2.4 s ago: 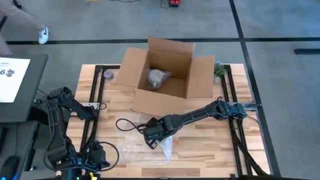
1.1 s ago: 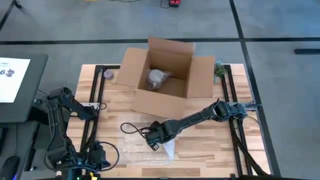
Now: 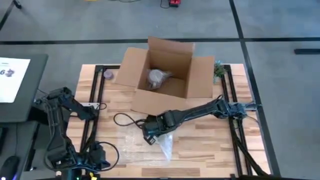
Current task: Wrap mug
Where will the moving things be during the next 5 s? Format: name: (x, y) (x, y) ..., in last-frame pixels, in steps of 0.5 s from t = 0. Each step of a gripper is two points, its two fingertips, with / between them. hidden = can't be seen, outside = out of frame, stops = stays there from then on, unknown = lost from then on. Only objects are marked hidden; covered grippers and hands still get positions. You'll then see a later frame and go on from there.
blue patterned mug: (161, 138) (161, 138) (161, 138) (161, 139) (161, 139) (162, 139) (163, 141) (173, 143) (184, 143) (193, 142) (202, 141)
bubble wrap sheet: (146, 139) (146, 140) (146, 140) (146, 141) (147, 141) (147, 141) (147, 142) (158, 148) (170, 152) (180, 153) (189, 154)
left gripper: (102, 161)/(98, 178) (102, 161)/(98, 178) (102, 161)/(98, 178) (102, 161)/(98, 178) (102, 161)/(98, 178) (102, 161)/(98, 178) (103, 162)/(99, 178) (103, 162)/(99, 179) (105, 161)/(101, 178) (108, 160)/(104, 178) (111, 159)/(107, 178)
right gripper: (155, 133)/(154, 139) (155, 138)/(154, 144) (156, 137)/(155, 143) (157, 136)/(156, 142) (159, 137)/(158, 143) (161, 138)/(159, 143) (161, 139)/(161, 143) (170, 142)/(170, 146) (180, 142)/(181, 149) (189, 138)/(190, 150) (198, 135)/(200, 152)

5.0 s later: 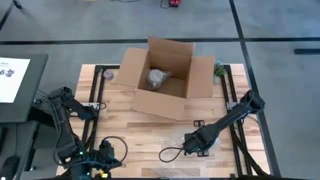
left gripper: (111, 159)/(107, 178) (123, 152)/(125, 173) (124, 152)/(125, 173) (125, 155)/(121, 176) (125, 156)/(120, 177) (125, 156)/(121, 177) (125, 154)/(122, 175) (126, 152)/(122, 174) (126, 151)/(123, 173) (127, 151)/(125, 172) (128, 150)/(126, 171)
right gripper: (198, 135)/(200, 152) (200, 134)/(199, 150) (201, 132)/(199, 149) outside outside outside outside (180, 172)/(183, 174) (182, 172)/(185, 173) (188, 167)/(191, 169) (194, 161)/(197, 162)

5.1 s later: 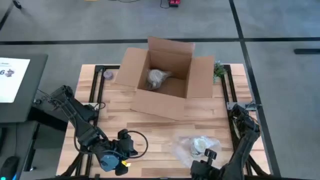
blue patterned mug: (200, 145) (206, 140) (209, 143) (208, 143) (208, 143) (208, 143) (208, 143) (208, 141) (205, 131) (200, 129) (196, 129)
bubble wrap sheet: (195, 152) (193, 148) (191, 148) (186, 154) (185, 157) (184, 158) (184, 158) (189, 155) (192, 149) stops
right gripper: (195, 159)/(198, 161) (190, 156)/(193, 157) (189, 157)/(191, 159) (188, 154)/(191, 155) (201, 145)/(204, 147) (209, 137)/(212, 140) (209, 137)/(212, 141) (205, 137)/(209, 141) (200, 133)/(203, 136) (195, 131)/(198, 135) (190, 131)/(193, 134)

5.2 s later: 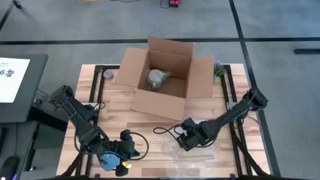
right gripper: (188, 130)/(191, 134) (188, 130)/(191, 134) (186, 131)/(188, 136) (185, 131)/(187, 136) (185, 132)/(186, 136) (186, 129)/(186, 136) (190, 134)/(192, 140) (194, 138)/(198, 143) (192, 156)/(196, 160) (191, 174)/(194, 176) (191, 164)/(194, 166)

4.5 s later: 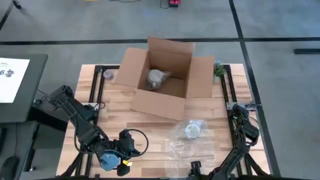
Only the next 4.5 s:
bubble wrap sheet: (190, 148) (189, 146) (188, 144) (186, 141) (185, 139) (183, 135) (183, 134) (183, 134) (184, 135) (186, 138)
right gripper: (191, 174)/(194, 176) (191, 164)/(194, 166) (191, 154)/(194, 156) (191, 144)/(194, 145) (188, 136)/(191, 138) (186, 133)/(189, 134) (186, 132)/(189, 134) (188, 132)/(192, 135) (192, 132)/(197, 137) (190, 134)/(190, 144)

